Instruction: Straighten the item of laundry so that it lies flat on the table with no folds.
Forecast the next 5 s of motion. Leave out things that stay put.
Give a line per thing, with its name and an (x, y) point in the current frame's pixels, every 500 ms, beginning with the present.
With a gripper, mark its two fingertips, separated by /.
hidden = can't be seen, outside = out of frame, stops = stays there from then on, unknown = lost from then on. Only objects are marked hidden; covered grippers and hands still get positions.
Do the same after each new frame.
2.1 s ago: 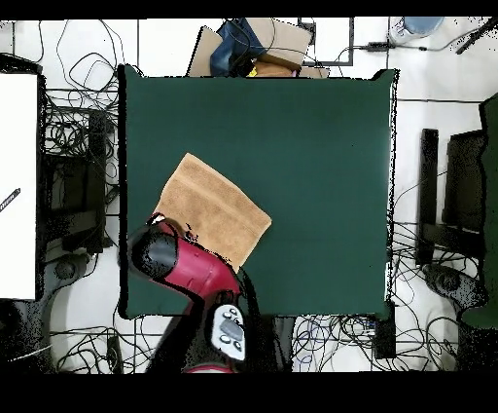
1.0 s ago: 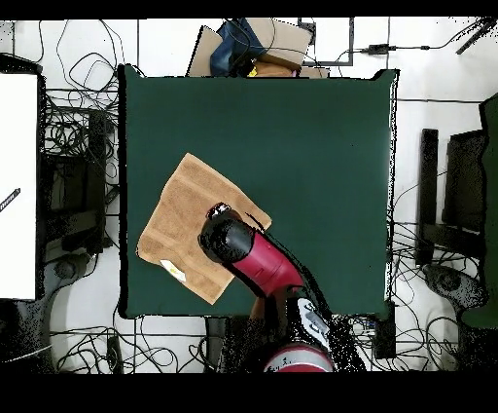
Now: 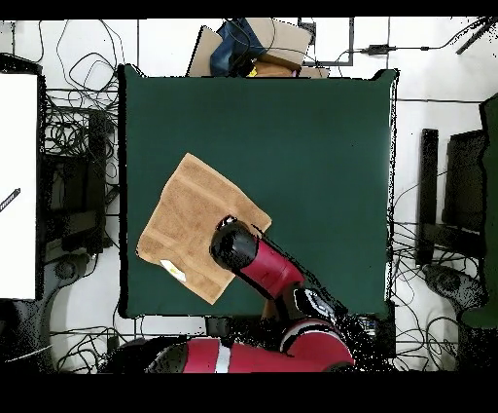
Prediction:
tan towel: (202, 230) (202, 230) (202, 230) (202, 230) (203, 229) (205, 228) (214, 225) (221, 224) (224, 223) (226, 223) (230, 222)
gripper: (235, 229)/(235, 229) (237, 236)/(237, 236) (237, 236)/(237, 236) (237, 235)/(237, 235) (237, 235)/(237, 235) (243, 230)/(243, 230) (256, 224)/(256, 224) (262, 221)/(262, 221) (264, 220)/(264, 220) (267, 219)/(267, 219) (271, 217)/(271, 217)

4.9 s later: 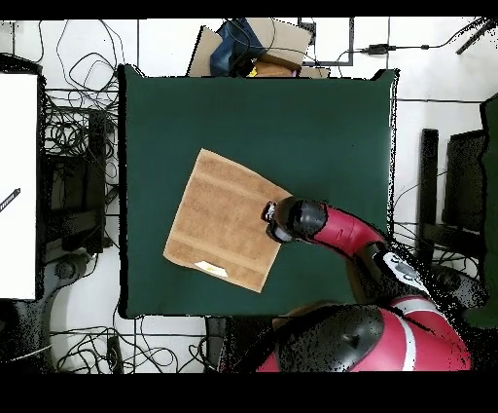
tan towel: (230, 222) (233, 221) (234, 221) (237, 221) (250, 217) (266, 214) stops
gripper: (270, 218)/(270, 218) (273, 217)/(273, 217) (274, 217)/(274, 217) (277, 216)/(277, 216) (290, 212)/(290, 212) (305, 202)/(305, 202) (314, 194)/(314, 194) (298, 180)/(298, 180) (272, 183)/(272, 183) (273, 190)/(273, 190) (274, 199)/(274, 199)

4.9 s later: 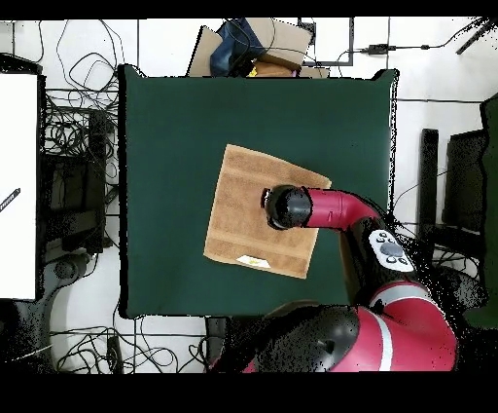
tan towel: (267, 213) (267, 213) (267, 213) (267, 213) (267, 213) (267, 213) (267, 213) (267, 213) (263, 212) (259, 211) (256, 211)
gripper: (274, 199)/(274, 199) (263, 200)/(263, 200) (232, 209)/(232, 209) (231, 213)/(231, 213) (236, 215)/(236, 215) (236, 215)/(236, 215) (236, 215)/(236, 215) (236, 215)/(236, 215) (230, 216)/(230, 216) (221, 215)/(221, 215) (223, 214)/(223, 214)

